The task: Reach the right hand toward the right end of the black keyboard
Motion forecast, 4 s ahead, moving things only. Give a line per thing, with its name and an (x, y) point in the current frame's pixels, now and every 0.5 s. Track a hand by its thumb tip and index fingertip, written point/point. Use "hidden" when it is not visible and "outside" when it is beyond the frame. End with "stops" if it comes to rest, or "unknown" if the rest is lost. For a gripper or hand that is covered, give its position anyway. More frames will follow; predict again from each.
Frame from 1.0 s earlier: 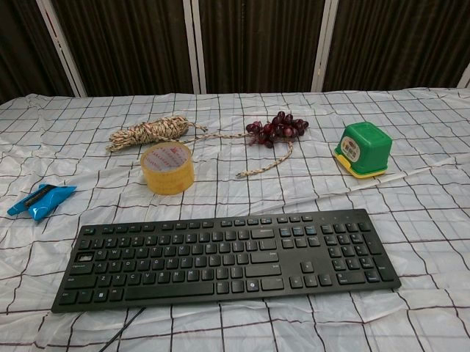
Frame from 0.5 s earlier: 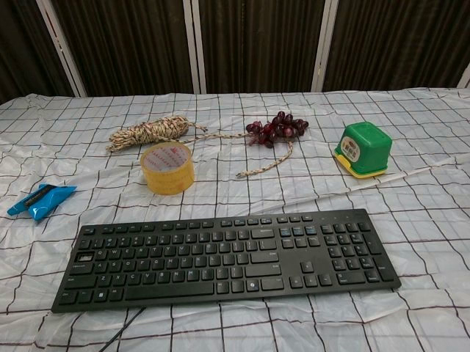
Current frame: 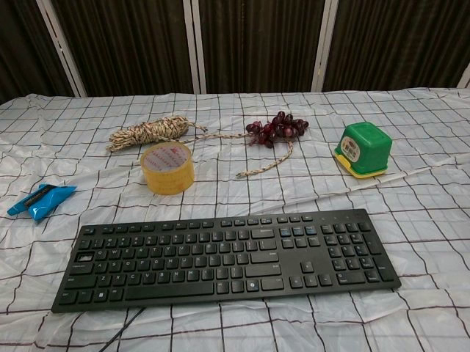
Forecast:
right robot hand: outside outside (452, 249)/(389, 170) (411, 270)/(350, 204) (414, 287)/(356, 233) (417, 291)/(363, 239) (421, 291)/(369, 242) (421, 283)/(371, 238) outside

